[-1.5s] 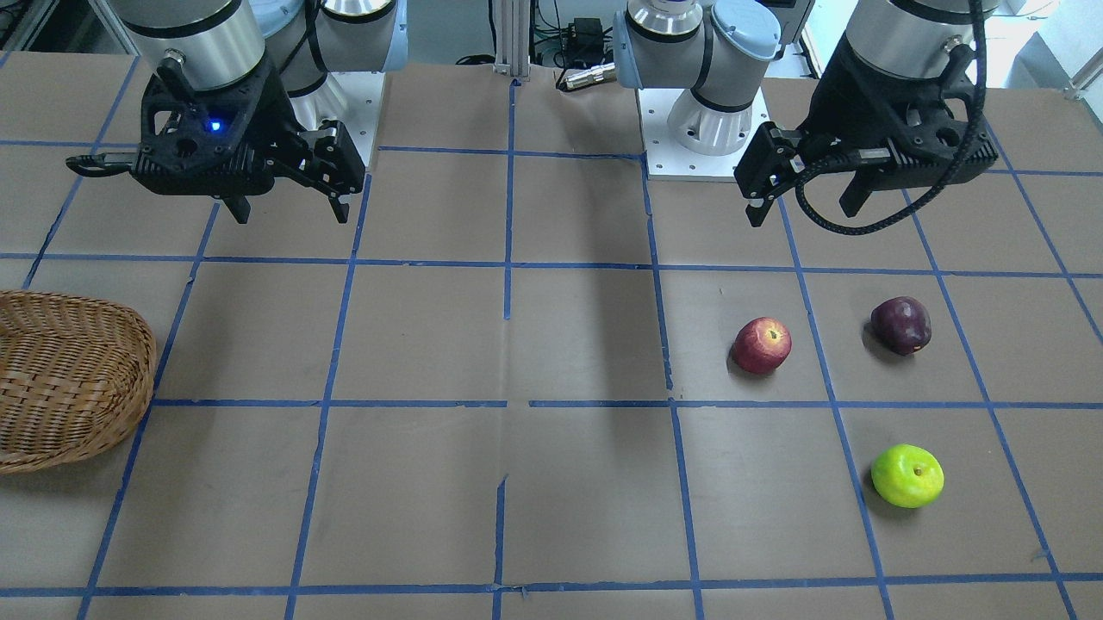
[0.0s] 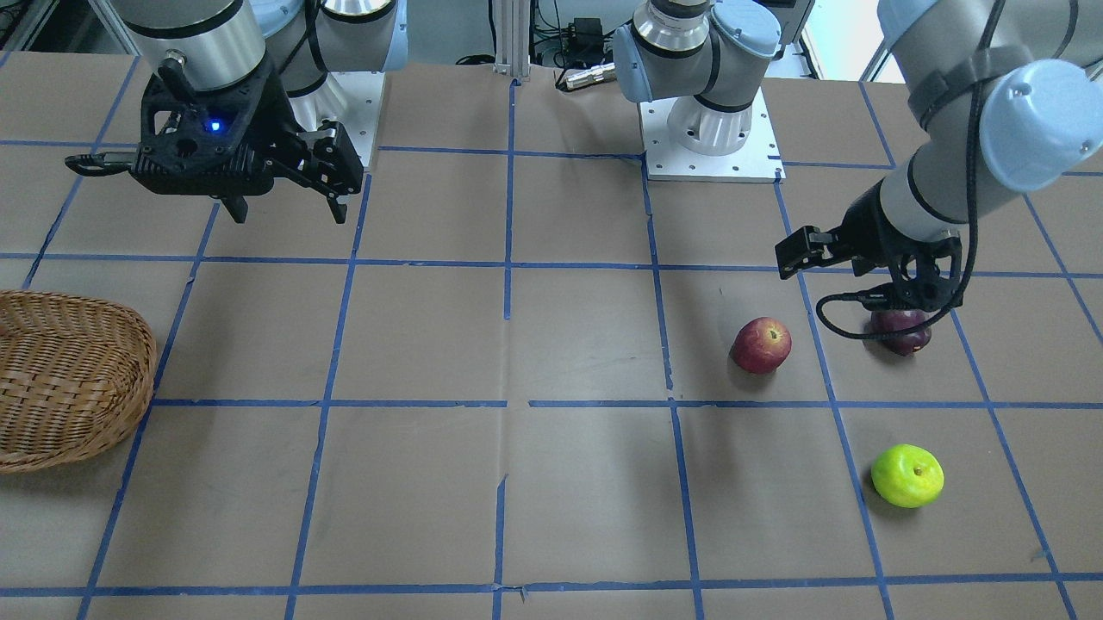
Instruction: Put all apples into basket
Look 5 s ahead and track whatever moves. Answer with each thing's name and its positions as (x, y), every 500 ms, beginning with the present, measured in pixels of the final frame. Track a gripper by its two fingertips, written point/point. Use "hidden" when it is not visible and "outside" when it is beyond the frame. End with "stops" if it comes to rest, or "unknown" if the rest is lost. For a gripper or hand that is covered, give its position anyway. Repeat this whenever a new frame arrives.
red apple: (762, 344) (762, 346) (762, 347) (748, 352) (704, 363) (584, 373) (527, 383) (513, 389) (502, 394) stops
robot's left gripper: (848, 269)/(781, 272) (823, 311)/(764, 311) (794, 329)/(739, 328) (786, 341)/(739, 340) (728, 350)/(684, 350) (592, 359)/(545, 361) (540, 372)/(493, 373) (572, 388)/(510, 389) (732, 396)/(668, 394) (891, 367)/(830, 373) (951, 352)/(893, 358)
robot's right gripper: (339, 217)/(248, 216) (338, 219)/(247, 219) (338, 219)/(247, 218) (339, 218)/(249, 217) (340, 217)/(249, 217) (339, 217)/(249, 217) (339, 217)/(249, 216) (341, 219)/(251, 218) (408, 290)/(324, 284) (517, 377)/(447, 370) (530, 400)/(466, 393)

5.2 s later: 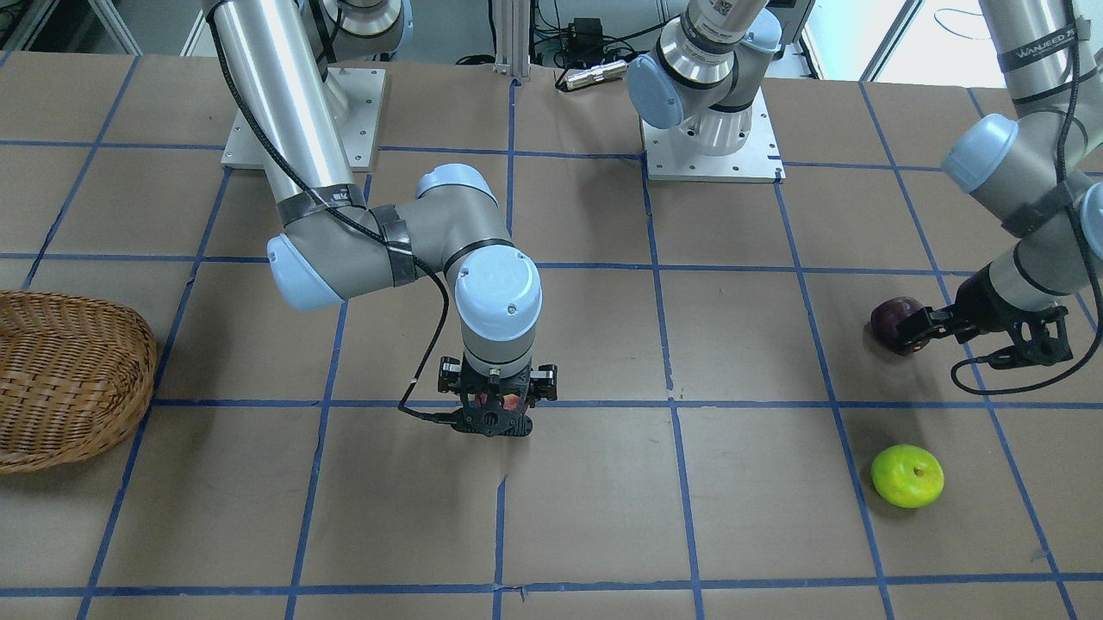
red apple: (502, 394) (458, 392) (387, 388) (129, 381) hidden hidden hidden hidden hidden hidden hidden
dark purple apple: (900, 325) (898, 327) (896, 329) (895, 332) (863, 354) (722, 382) (578, 410) (508, 422) stops
robot's left gripper: (952, 341)/(897, 348) (934, 324)/(883, 332) (914, 318)/(865, 325) (913, 320)/(869, 325) (882, 344)/(834, 343) (717, 385)/(665, 387) (562, 403)/(507, 405) (531, 405)/(477, 407) (591, 403)/(527, 405) (783, 400)/(719, 398) (955, 426)/(883, 419)
robot's right gripper: (529, 400)/(466, 395) (524, 400)/(472, 398) (427, 387)/(370, 386) (164, 378)/(98, 380) outside outside outside (129, 354)/(49, 366) (300, 372)/(225, 371) (426, 397)/(355, 395) (528, 416)/(462, 413)

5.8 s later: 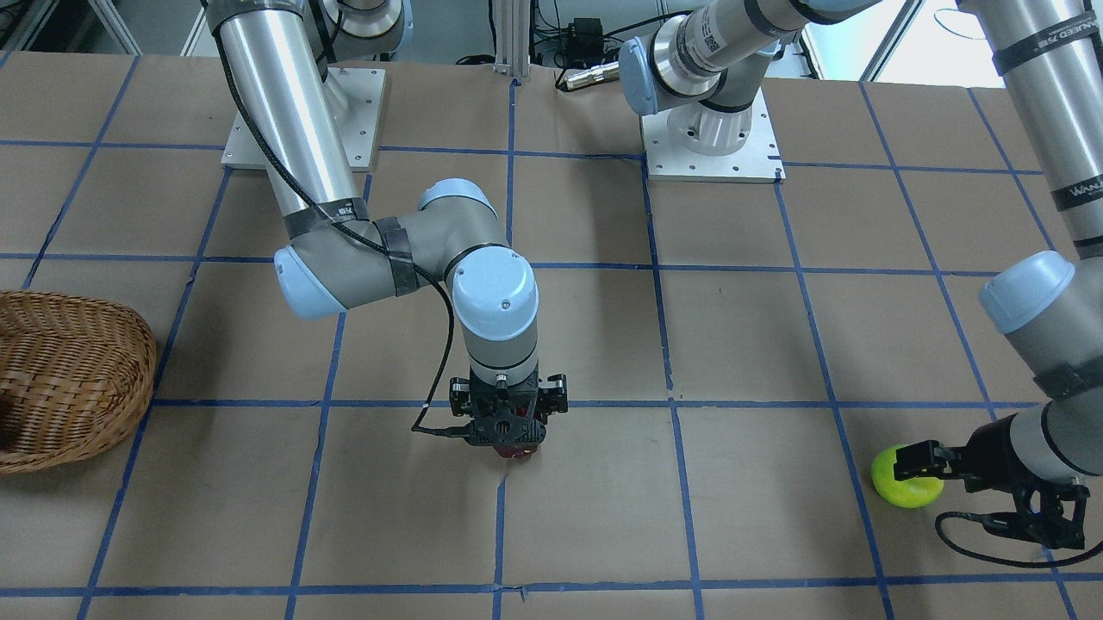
dark purple apple: (514, 429) (457, 421) (286, 402) (104, 362) (41, 358) (16, 370) (17, 376) stops
green apple: (907, 475) (907, 475) (900, 478) (879, 487) (702, 470) (509, 443) (503, 431) (503, 422) stops
robot's left gripper: (963, 484)/(898, 474) (944, 479)/(883, 469) (930, 475)/(873, 468) (923, 481)/(867, 478) (732, 475)/(671, 478) (548, 435)/(487, 439) (527, 410)/(470, 416) (567, 414)/(501, 422) (712, 382)/(640, 387) (817, 257)/(734, 259) (838, 208)/(751, 210)
robot's right gripper: (542, 417)/(481, 418) (515, 410)/(458, 411) (318, 386)/(254, 386) (130, 346)/(66, 355) (57, 342)/outside (49, 338)/outside (107, 327)/(30, 348) (268, 346)/(195, 361) (400, 376)/(328, 377) (503, 392)/(436, 384) (532, 401)/(467, 393)

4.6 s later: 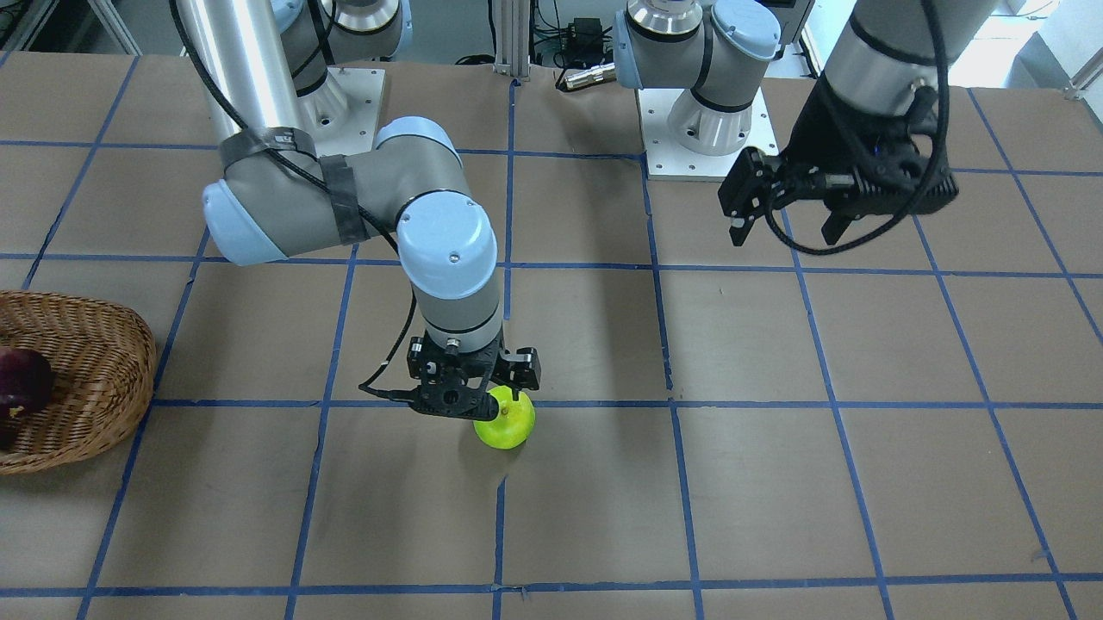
green apple: (503, 417) (503, 417) (503, 417) (494, 417) (382, 397) (179, 357) (75, 354) (69, 399) (73, 406) stops
robot's left gripper: (820, 245)/(737, 246) (839, 206)/(752, 208) (831, 192)/(746, 194) (832, 191)/(747, 193) (832, 191)/(747, 193) (831, 198)/(746, 200) stops
robot's right gripper: (511, 392)/(444, 385) (532, 403)/(468, 396) (535, 419)/(472, 412) (530, 420)/(473, 416) (421, 396)/(356, 396) (198, 347)/(124, 356) (95, 331)/(27, 342) (79, 328)/(2, 340) (119, 268)/(37, 276) (275, 201)/(192, 202) (297, 198)/(209, 196)

